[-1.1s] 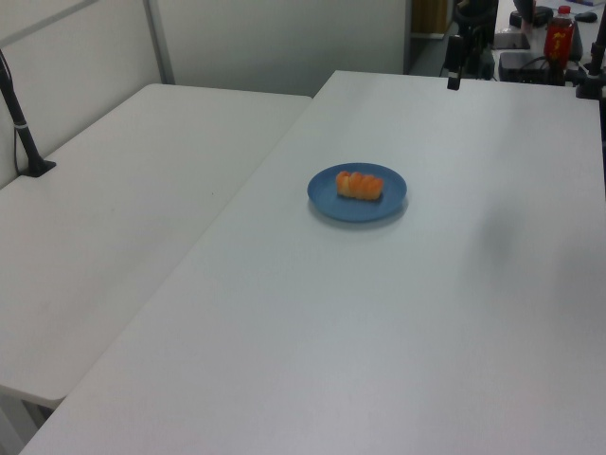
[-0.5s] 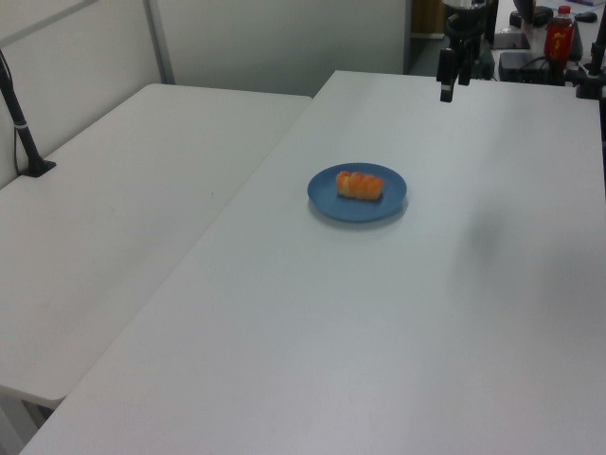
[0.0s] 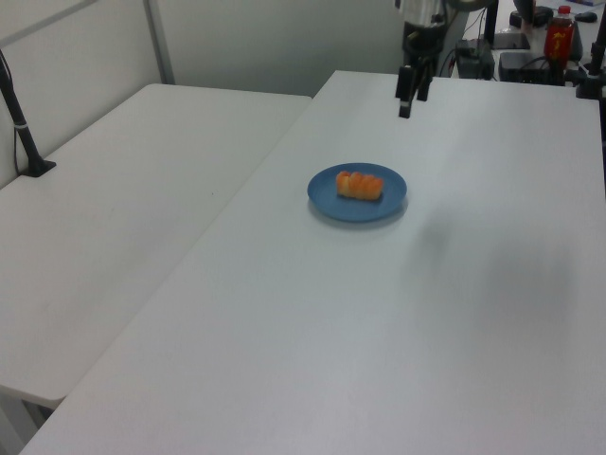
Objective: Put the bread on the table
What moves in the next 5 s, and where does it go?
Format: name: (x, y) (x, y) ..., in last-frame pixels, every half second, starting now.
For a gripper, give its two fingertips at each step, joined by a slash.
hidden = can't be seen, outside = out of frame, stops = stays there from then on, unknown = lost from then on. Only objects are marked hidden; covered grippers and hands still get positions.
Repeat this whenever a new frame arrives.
orange bread roll: (359, 186) (359, 186) (359, 186) (358, 186) (356, 185) (358, 157) (391, 90) (473, 57) (514, 78) (516, 108) (507, 119)
gripper: (422, 101)/(406, 116) (385, 135)/(367, 151) (368, 158)/(350, 174) (369, 174)/(353, 191) (359, 190)/(354, 196) (351, 171)/(349, 174) (390, 88)/(388, 90) (472, 49)/(470, 51) (517, 86)/(516, 88) (520, 119)/(519, 122) (508, 122)/(507, 125)

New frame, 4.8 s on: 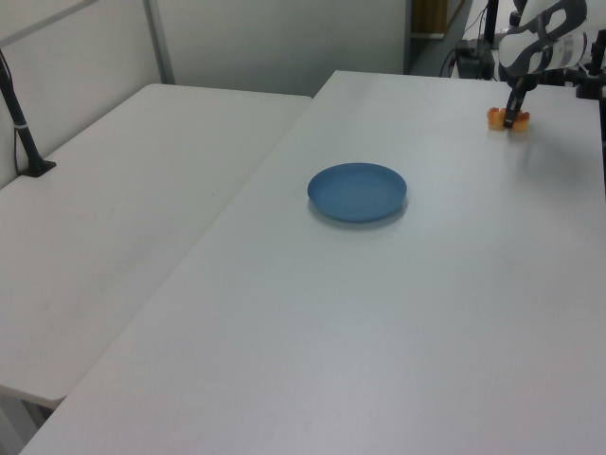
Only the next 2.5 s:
gripper: (510, 124)/(509, 127) (508, 116)/(504, 127) (510, 110)/(503, 129) (510, 109)/(505, 128) (506, 103)/(498, 122) (485, 77)/(469, 93)

